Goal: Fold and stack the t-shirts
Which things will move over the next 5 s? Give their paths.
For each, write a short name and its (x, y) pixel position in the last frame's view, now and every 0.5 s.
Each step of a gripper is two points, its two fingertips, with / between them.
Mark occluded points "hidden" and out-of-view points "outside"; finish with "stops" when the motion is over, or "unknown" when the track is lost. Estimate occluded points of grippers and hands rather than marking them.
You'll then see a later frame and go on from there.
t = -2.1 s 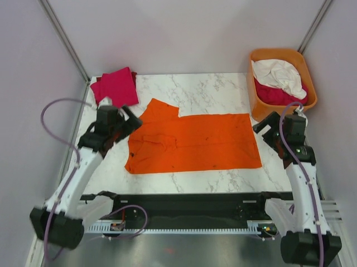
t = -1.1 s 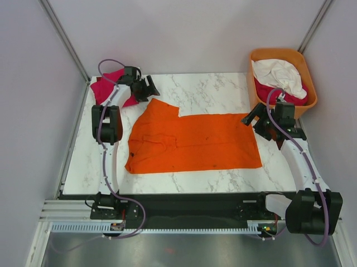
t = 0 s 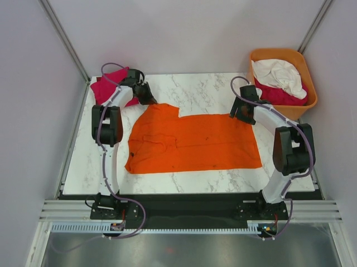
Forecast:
orange t-shirt: (189, 141) (189, 141) (190, 139) (190, 138) (190, 138) (190, 138) (190, 137) (191, 136) (196, 141) (195, 148) (195, 150)
robot's left gripper: (157, 103)/(157, 103) (151, 101)/(151, 101) (147, 100)/(147, 100) (147, 100)/(147, 100) (146, 99)/(146, 99) (146, 99)/(146, 99) (146, 99)/(146, 99) (145, 100)/(145, 100) (145, 117)/(145, 117) (142, 140)/(142, 140) (142, 156)/(142, 156)
robot's right gripper: (233, 117)/(247, 122) (241, 115)/(254, 117) (241, 112)/(251, 115) (243, 112)/(243, 112) (239, 110)/(247, 113) (240, 108)/(248, 111) (244, 107)/(244, 107) (243, 108)/(243, 108) (252, 109)/(252, 109) (253, 129)/(253, 129) (255, 134)/(255, 134)

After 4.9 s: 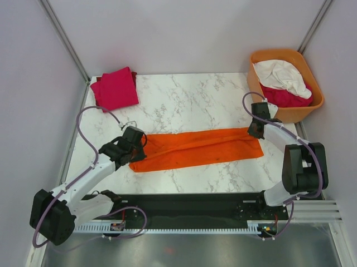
orange t-shirt: (195, 150) (195, 151) (194, 152) (193, 152) (190, 151) (185, 152) stops
robot's left gripper: (142, 155)/(142, 155) (142, 160)/(142, 160) (136, 158)/(154, 152) (133, 156)/(151, 150) (122, 157)/(137, 148) (118, 155)/(132, 145) stops
robot's right gripper: (255, 134)/(255, 134) (248, 135)/(264, 142) (235, 119)/(250, 124) (235, 126)/(241, 128) (238, 137)/(244, 139) (243, 145)/(249, 147) (244, 147)/(249, 149) (246, 150)/(250, 152) (247, 151)/(247, 151) (238, 153)/(238, 153) (241, 151)/(257, 162)

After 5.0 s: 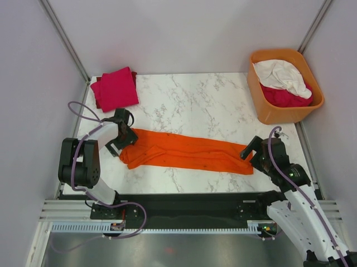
orange t-shirt: (185, 152) (185, 148) (185, 147) (183, 141) (192, 134) (194, 132) (192, 134) (186, 137) (184, 138) stops
robot's left gripper: (118, 155)/(132, 145) (127, 138)/(136, 131) (127, 137)/(137, 130) (138, 116)/(147, 109) (164, 78)/(176, 71) (151, 109)/(166, 104) (173, 157)/(188, 155) (172, 160)/(186, 158) (168, 177)/(180, 175) (161, 196)/(175, 191) (167, 190)/(181, 185)
robot's right gripper: (240, 153)/(256, 163) (234, 146)/(235, 146) (226, 159)/(226, 159) (218, 175)/(218, 175) (187, 134)/(204, 132) (209, 118)/(225, 120) (223, 156)/(233, 160) (212, 177)/(212, 177) (194, 180)/(210, 181) (201, 185)/(214, 186) (198, 186)/(210, 186)

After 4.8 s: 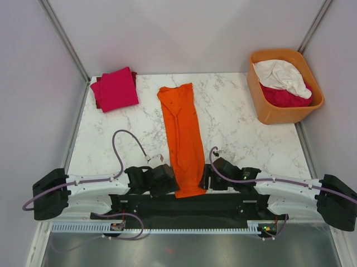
orange t-shirt: (184, 139) (184, 139) (184, 139) (183, 140) (182, 131) (182, 123) (182, 122) stops
robot's left gripper: (165, 192)/(179, 188) (167, 192)/(182, 187) (177, 188)/(177, 188) (176, 188)/(176, 188) (174, 173)/(174, 173) (171, 142)/(171, 142) (170, 128)/(170, 128) (160, 126)/(175, 118) (156, 122)/(163, 119) (169, 139)/(174, 137) (171, 143)/(176, 141)
robot's right gripper: (199, 186)/(210, 186) (197, 185)/(208, 186) (202, 187)/(204, 187) (202, 191)/(202, 191) (195, 162)/(195, 162) (198, 135)/(198, 135) (195, 125)/(195, 125) (186, 113)/(202, 115) (192, 115)/(192, 115) (184, 136)/(184, 136) (180, 121)/(180, 121)

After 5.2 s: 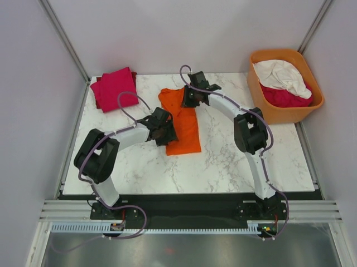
orange t-shirt: (181, 120) (180, 120) (180, 120) (180, 120) (179, 120) (179, 123) (181, 133) (181, 133) (180, 132) stops
robot's left gripper: (168, 143)/(178, 140) (162, 145)/(174, 140) (162, 156)/(176, 150) (166, 154)/(178, 148) (170, 152)/(175, 150) (173, 153)/(173, 153) (172, 173)/(172, 173) (173, 149)/(173, 149) (165, 132)/(165, 132) (167, 119)/(167, 118) (151, 109)/(163, 101)
robot's right gripper: (182, 106)/(184, 107) (195, 124)/(209, 125) (194, 147)/(205, 148) (195, 151)/(198, 152) (196, 152)/(196, 152) (197, 152)/(197, 152) (202, 165)/(203, 165) (200, 139)/(200, 139) (194, 128)/(195, 128) (190, 117)/(193, 118) (195, 95)/(208, 99)

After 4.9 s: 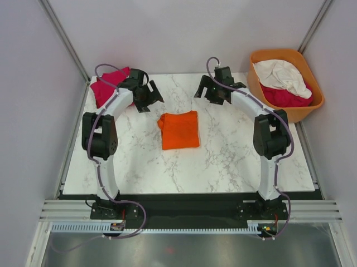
orange t-shirt: (180, 130) (180, 131) (180, 130) (180, 129) (180, 129) (182, 129) (181, 126) (164, 111) (141, 90) (132, 89) (124, 88)
robot's left gripper: (151, 110)/(164, 102) (167, 117)/(175, 112) (170, 125)/(179, 118) (157, 113)/(169, 106) (154, 130)/(167, 123) (168, 124)/(172, 121) (168, 119)/(168, 119) (155, 97)/(155, 97) (133, 77)/(133, 77) (110, 71)/(110, 71) (101, 76)/(102, 75)
robot's right gripper: (195, 97)/(210, 101) (186, 115)/(186, 115) (184, 120)/(184, 120) (180, 99)/(186, 104) (183, 101)/(190, 106) (185, 103)/(192, 107) (188, 103)/(194, 108) stops

